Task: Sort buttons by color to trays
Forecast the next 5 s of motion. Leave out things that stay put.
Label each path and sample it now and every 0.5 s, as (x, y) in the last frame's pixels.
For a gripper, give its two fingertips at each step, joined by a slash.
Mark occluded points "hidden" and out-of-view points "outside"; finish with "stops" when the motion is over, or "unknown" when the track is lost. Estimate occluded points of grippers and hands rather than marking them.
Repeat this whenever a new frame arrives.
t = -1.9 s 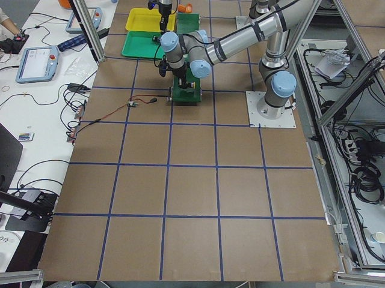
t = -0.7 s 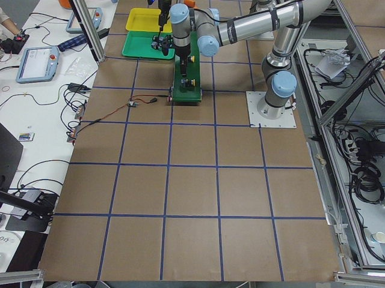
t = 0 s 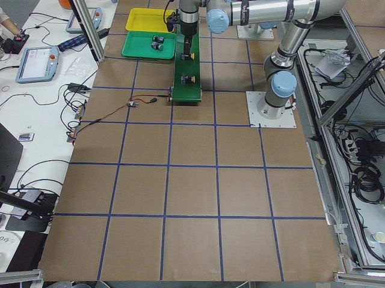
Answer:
yellow push button: (188, 56) (188, 54) (188, 53) (188, 51) (188, 49) (188, 47) (188, 45) (188, 44) hidden hidden hidden
yellow push button: (188, 79) (188, 77) (188, 75) (188, 73) (188, 71) (188, 69) (188, 67) (188, 65) (188, 63) (188, 61) (188, 60)
robot's right gripper: (183, 29)/(186, 21) (187, 25)/(190, 17) (186, 25)/(189, 18) (185, 29)/(188, 21) (183, 35)/(186, 28) (181, 44)/(184, 37) (182, 49)/(184, 42) (184, 49)/(185, 46) (180, 39)/(180, 36) (167, 21)/(167, 18) (160, 16)/(160, 14)

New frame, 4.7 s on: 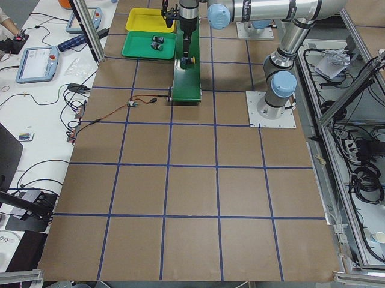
yellow push button: (188, 61) (188, 59) (188, 57) (188, 55) (188, 53) (188, 51) (188, 49) (188, 47) (188, 46) hidden hidden
robot's right gripper: (163, 18)/(163, 15) (159, 16)/(160, 14) (160, 16)/(161, 9) (171, 4)/outside outside (187, 13)/(188, 5) (185, 28)/(186, 19) (184, 43)/(185, 34) (185, 49)/(186, 41) (185, 50)/(186, 45) (179, 41)/(180, 38)

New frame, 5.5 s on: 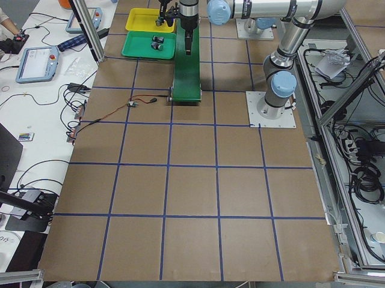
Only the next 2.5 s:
yellow push button: (160, 22) (158, 24) (156, 26) stops
robot's right gripper: (162, 23)/(163, 19) (153, 25)/(154, 22) (155, 24)/(157, 16) (168, 8)/outside outside outside

